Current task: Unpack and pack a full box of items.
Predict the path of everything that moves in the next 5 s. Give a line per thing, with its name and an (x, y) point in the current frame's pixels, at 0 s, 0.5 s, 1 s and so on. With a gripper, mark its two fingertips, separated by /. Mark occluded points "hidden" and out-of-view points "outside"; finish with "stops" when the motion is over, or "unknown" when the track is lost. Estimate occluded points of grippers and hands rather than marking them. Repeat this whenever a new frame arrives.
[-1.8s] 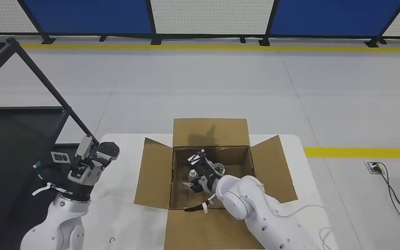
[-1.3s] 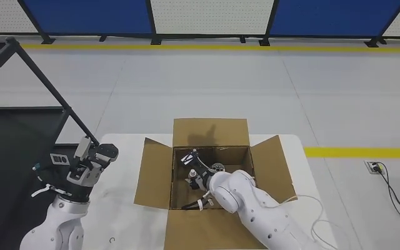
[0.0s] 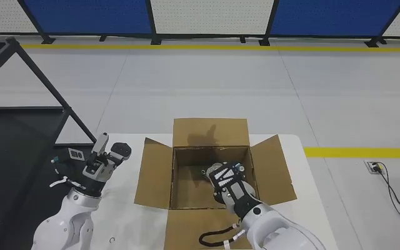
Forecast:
small white bottle: (219, 173) (246, 159) (321, 157) (316, 181) (313, 181) (311, 180) stops
robot's left gripper: (126, 145)/(103, 134) (133, 150)/(113, 139) (134, 148)/(115, 139) (135, 147)/(117, 138) (134, 148)/(116, 138) (137, 149)/(118, 139) (135, 151)/(116, 142) (133, 152)/(114, 143) (132, 151)/(112, 143) stops
robot's right gripper: (212, 173)/(220, 168) (242, 157)/(252, 154) (322, 154)/(332, 155) (316, 176)/(325, 177) (314, 176)/(322, 177) (309, 175)/(316, 176) (310, 173)/(317, 175) (298, 172)/(330, 181) (308, 156)/(351, 164) (264, 162)/(307, 152) (262, 164)/(304, 153)

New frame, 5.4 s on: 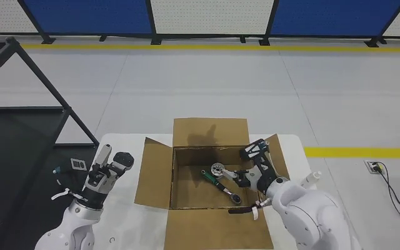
round silver metal part: (217, 170) (217, 170) (217, 170) (218, 170) (217, 168) (218, 168) (247, 159) (280, 164) (304, 182) (296, 189) (291, 192)
robot's left gripper: (128, 155)/(106, 146) (121, 159)/(96, 151) stops
robot's right gripper: (221, 173)/(256, 154) (202, 177)/(233, 165) (202, 178)/(232, 167) (202, 173)/(232, 166) (211, 169)/(223, 166) (210, 172)/(222, 167) (235, 158)/(249, 152) (297, 158)/(312, 159) (304, 178)/(317, 182) (291, 185)/(302, 189) (286, 187)/(297, 191)

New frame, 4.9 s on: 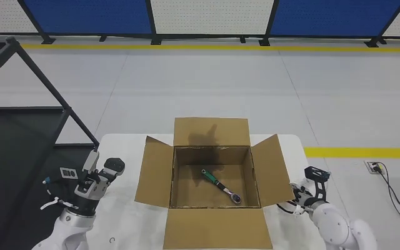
round silver metal part: (292, 191) (289, 194) (287, 196) (286, 197) (286, 197) (286, 197) (286, 197) hidden hidden hidden hidden
robot's left gripper: (119, 160)/(93, 151) (119, 160)/(93, 151) (119, 160)/(93, 151) (119, 160)/(93, 151) (119, 160)/(93, 152) (116, 162)/(89, 154) (122, 162)/(99, 153) (119, 167)/(94, 158) stops
robot's right gripper: (286, 187)/(298, 191) (285, 187)/(296, 192) (284, 186)/(304, 193) (286, 185)/(312, 194) (305, 169)/(342, 178) (276, 170)/(316, 161) (258, 172)/(296, 157) (206, 178)/(236, 155) (202, 180)/(230, 160) (208, 188)/(233, 166) (216, 188)/(228, 176)

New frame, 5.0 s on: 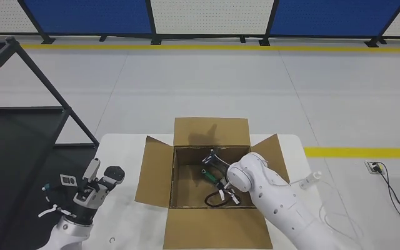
green-handled ratchet wrench: (221, 186) (221, 186) (222, 185) (223, 180) (224, 175) (224, 169) (279, 169) (330, 173) (336, 222) (324, 225) (313, 224)
robot's left gripper: (119, 169)/(94, 160) (119, 169)/(94, 160) (117, 169)/(91, 160) (118, 168)/(93, 159) (125, 167)/(101, 158) (130, 170)/(109, 160) (137, 172)/(118, 161) (122, 162)/(94, 154) (122, 157)/(92, 150) (122, 157)/(92, 150) (120, 155)/(88, 146)
robot's right gripper: (216, 188)/(228, 176) (216, 190)/(226, 180) (220, 188)/(222, 185) (217, 177)/(219, 174) (216, 176)/(219, 172) (220, 172)/(224, 168) (238, 171)/(243, 166) (325, 174)/(329, 172) (330, 221)/(334, 221) (325, 223)/(329, 223) (307, 224)/(310, 226)

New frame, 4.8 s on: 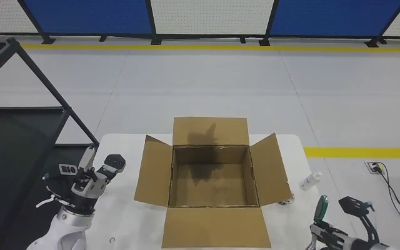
green-handled ratchet wrench: (317, 226) (307, 221) (301, 219) (300, 214) stops
robot's left gripper: (120, 157)/(89, 149) (121, 153)/(91, 144) (120, 154)/(89, 144) (119, 155)/(87, 146) (119, 155)/(87, 146) (117, 155)/(85, 146) (113, 165)/(78, 158) (119, 163)/(87, 155) (117, 163)/(83, 154) stops
robot's right gripper: (312, 227)/(315, 228) (303, 218)/(307, 221) (298, 216)/(301, 219) (299, 210)/(301, 214) (297, 208)/(304, 218) (306, 195)/(321, 220) (312, 193)/(326, 221) (314, 189)/(325, 209) (311, 208)/(341, 237) (304, 210)/(337, 239) (293, 203)/(326, 231)

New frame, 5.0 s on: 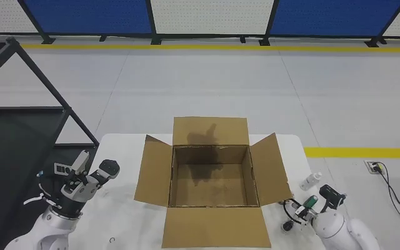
green-handled ratchet wrench: (299, 213) (299, 213) (300, 214) (302, 214) (303, 215) (311, 214) (324, 204) (321, 205) (310, 175) (283, 165) (258, 161)
robot's left gripper: (116, 163)/(84, 152) (115, 162)/(83, 151) (115, 162)/(83, 151) (115, 162)/(83, 151) (115, 162)/(83, 151) (115, 162)/(83, 151) (115, 162)/(83, 151) (115, 162)/(83, 151) (113, 169)/(82, 159) (109, 173)/(75, 163) (113, 174)/(81, 165)
robot's right gripper: (293, 203)/(326, 231) (293, 201)/(325, 229) (297, 206)/(319, 223) (297, 210)/(310, 219) (303, 214)/(309, 218) (311, 211)/(314, 213) (323, 200)/(325, 203) (319, 200)/(321, 203) (306, 171)/(308, 172) (278, 161)/(281, 160) (261, 161)/(264, 161)

